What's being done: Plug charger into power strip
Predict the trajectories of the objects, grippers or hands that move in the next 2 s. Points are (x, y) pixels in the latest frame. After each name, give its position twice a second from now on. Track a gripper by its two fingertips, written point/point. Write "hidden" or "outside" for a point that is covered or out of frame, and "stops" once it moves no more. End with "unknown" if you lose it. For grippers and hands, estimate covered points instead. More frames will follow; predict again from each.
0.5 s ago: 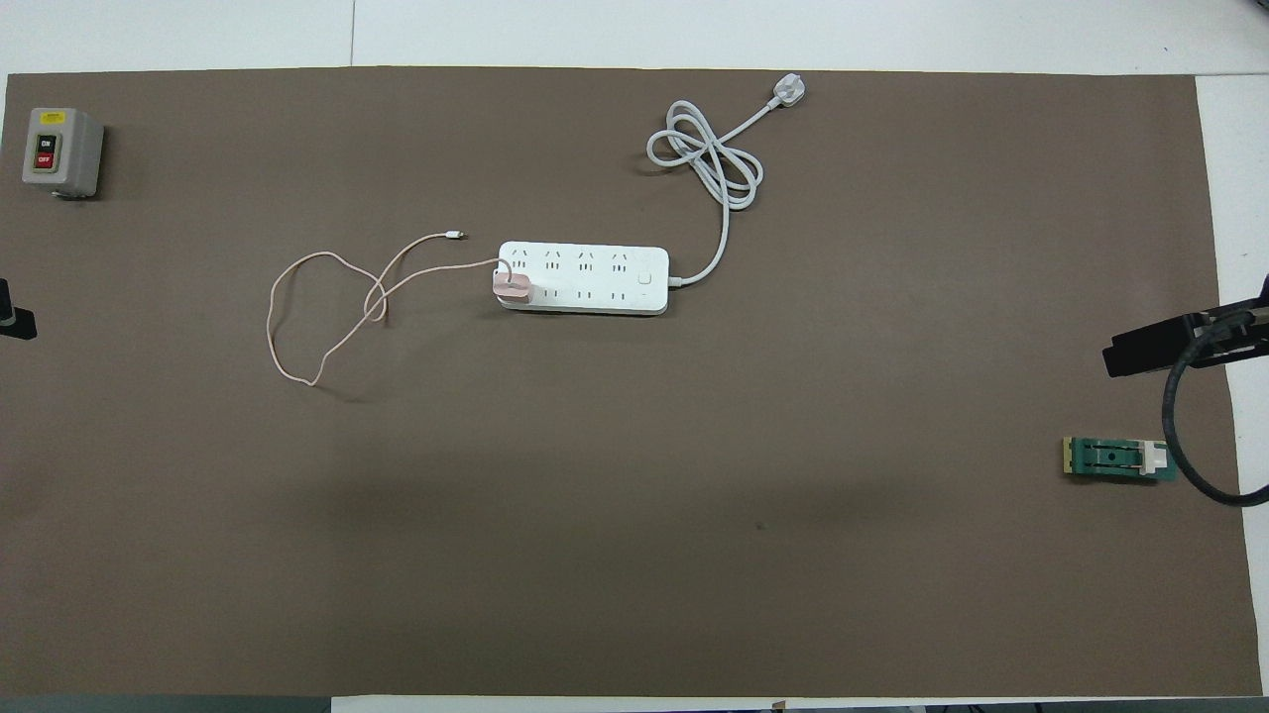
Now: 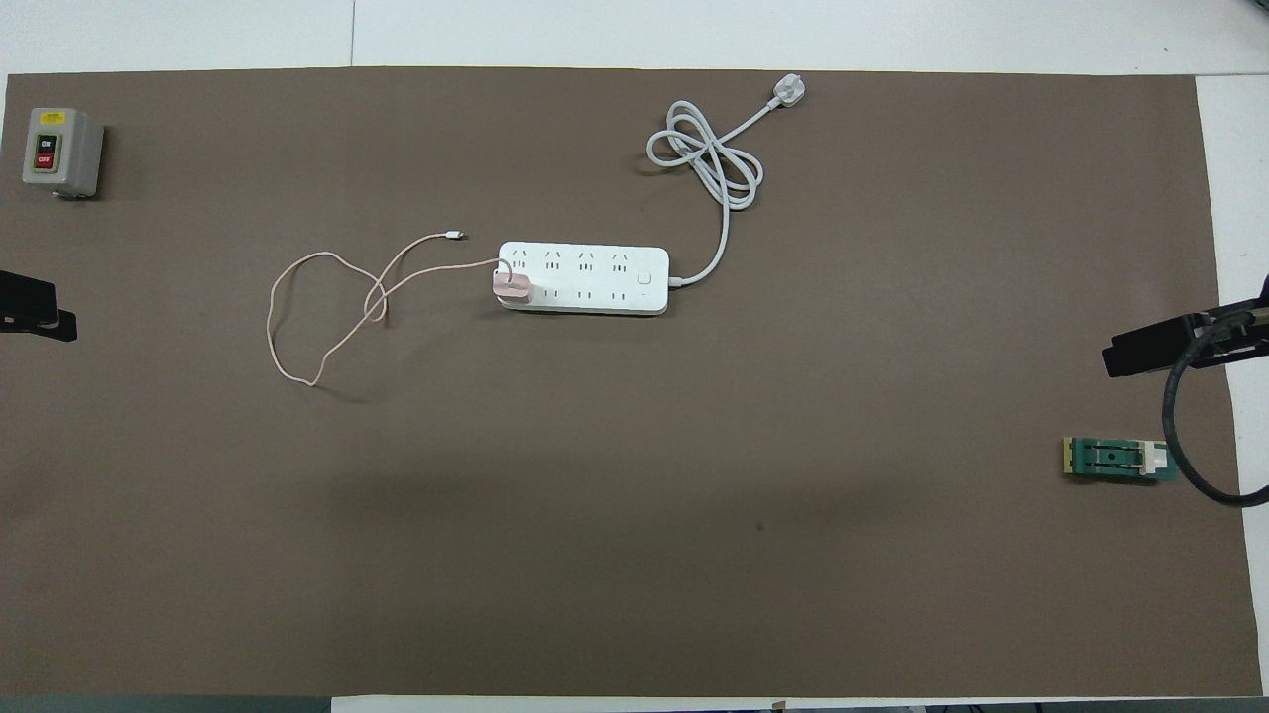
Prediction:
robot's left gripper: (63, 328)/outside (87, 334)/outside (101, 340)/outside stops

